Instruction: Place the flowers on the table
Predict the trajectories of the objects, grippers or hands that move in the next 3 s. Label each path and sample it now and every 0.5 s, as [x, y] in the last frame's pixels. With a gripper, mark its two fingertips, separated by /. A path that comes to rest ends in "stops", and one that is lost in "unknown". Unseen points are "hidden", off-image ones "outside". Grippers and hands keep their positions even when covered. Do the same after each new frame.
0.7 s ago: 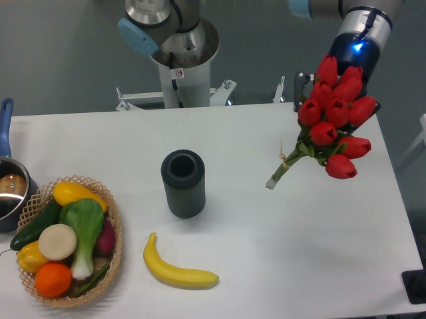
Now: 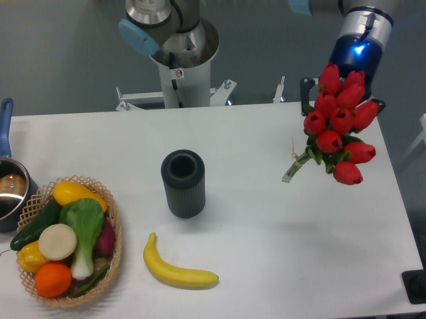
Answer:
red tulip bouquet: [337, 128] [338, 148] [314, 187] [296, 217] [288, 231] [282, 236] [282, 236]
gripper: [334, 148]/[310, 140] [344, 155]/[321, 151] [324, 189]/[305, 183] [308, 215]/[292, 207] [307, 229]/[287, 218] [332, 224]/[296, 208] [391, 181]/[346, 170]

